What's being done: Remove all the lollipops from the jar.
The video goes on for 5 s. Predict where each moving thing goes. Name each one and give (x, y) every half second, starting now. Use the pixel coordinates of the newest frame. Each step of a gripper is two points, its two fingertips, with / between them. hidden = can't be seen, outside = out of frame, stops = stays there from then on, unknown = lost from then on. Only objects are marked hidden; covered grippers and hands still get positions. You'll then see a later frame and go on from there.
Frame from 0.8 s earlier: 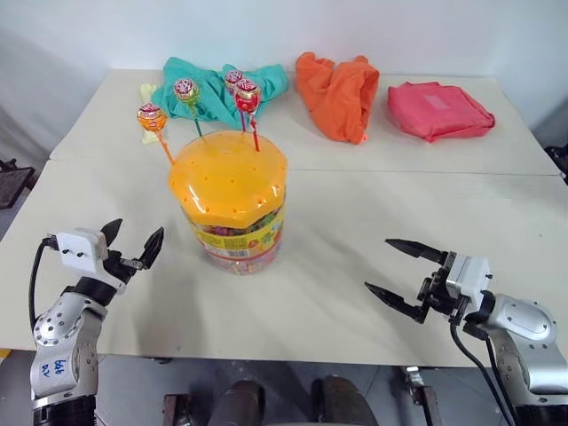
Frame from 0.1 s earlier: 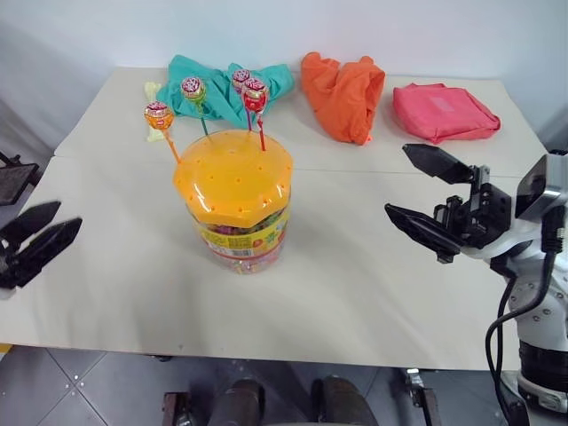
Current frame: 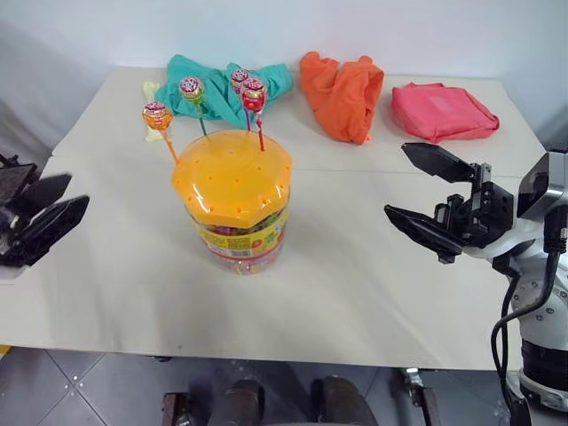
orange lollipop: (161, 125) (138, 130) (55, 94) (62, 276) (85, 279) (91, 285) (91, 285) (92, 283) (93, 283) (93, 284) (87, 287)
green lollipop: (194, 98) (173, 101) (160, 105) (163, 106) (173, 105) (169, 105) (173, 103) (177, 99) (176, 100) (159, 72) (108, 46)
red lollipop: (254, 104) (233, 106) (224, 108) (229, 111) (237, 108) (232, 108) (236, 108) stops
purple lollipop: (241, 91) (221, 93) (208, 96) (217, 98) (224, 95) (218, 95) (222, 95) (225, 93) (226, 93) (227, 94) (220, 97)
left gripper: (72, 175)/(90, 196) (166, 134)/(175, 156) (75, 99)/(81, 109) (70, 280)/(73, 281) (54, 231)/(66, 238) (110, 156)/(121, 168) (170, 122)/(175, 130) (167, 99)/(172, 105) (167, 108)/(174, 118) (167, 89)/(173, 96) (125, 49)/(130, 54)
right gripper: (401, 146)/(384, 208) (388, 158)/(371, 217) (379, 154)/(363, 214) (356, 183)/(350, 247) (367, 188)/(362, 251) (378, 168)/(368, 229) (383, 148)/(368, 209) (376, 143)/(360, 204) (373, 145)/(358, 207) (373, 143)/(358, 205) (368, 129)/(354, 195)

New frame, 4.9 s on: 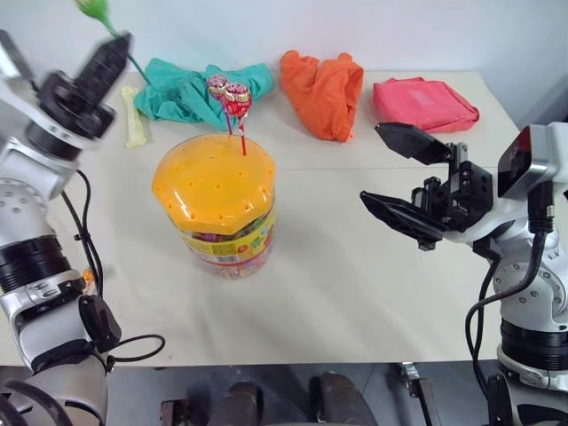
orange lollipop: (87, 287) (86, 288) (85, 290) (81, 293) (74, 298) (74, 299) (79, 295) (82, 292) (77, 296) (69, 302) (70, 302)
green lollipop: (106, 25) (115, 131) (124, 236) (123, 281) (118, 285) (118, 285) (122, 282) (126, 280) (121, 283) (114, 288) (115, 288)
red lollipop: (238, 108) (233, 109) (228, 110) (221, 111) (227, 87) (279, 84) (357, 173) (419, 244) (419, 243) hidden hidden
purple lollipop: (220, 97) (218, 96) (215, 96) (210, 96) (203, 97) (204, 97) (209, 95) (214, 94) (209, 97) (204, 80) (304, 104)
left gripper: (127, 34)/(131, 37) (116, 112)/(124, 119) (105, 191)/(117, 200) (84, 188)/(94, 207) (88, 170)/(95, 194) (102, 172)/(108, 200) (115, 191)/(120, 223) (114, 201)/(121, 234) (82, 187)/(96, 213) (91, 183)/(106, 210) (126, 198)/(135, 231)
right gripper: (375, 127)/(360, 193) (340, 137)/(329, 201) (306, 146)/(298, 208) (247, 129)/(232, 179) (222, 104)/(206, 128) (263, 103)/(258, 111) (344, 166)/(338, 181) (379, 195)/(372, 216) (249, 118)/(238, 139) (195, 84)/(183, 99) (293, 108)/(289, 113)

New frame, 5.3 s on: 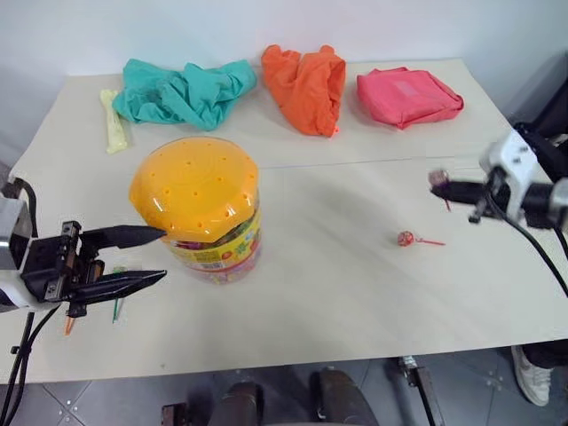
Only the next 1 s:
orange lollipop: (73, 300) (83, 291) (84, 290)
green lollipop: (118, 287) (127, 279) (128, 278)
purple lollipop: (441, 185) (458, 233) (415, 216)
left gripper: (167, 233)/(167, 272) (172, 239)/(172, 278) (123, 220)/(138, 241)
right gripper: (432, 185)/(430, 190) (461, 234)/(451, 248) (420, 198)/(414, 247)

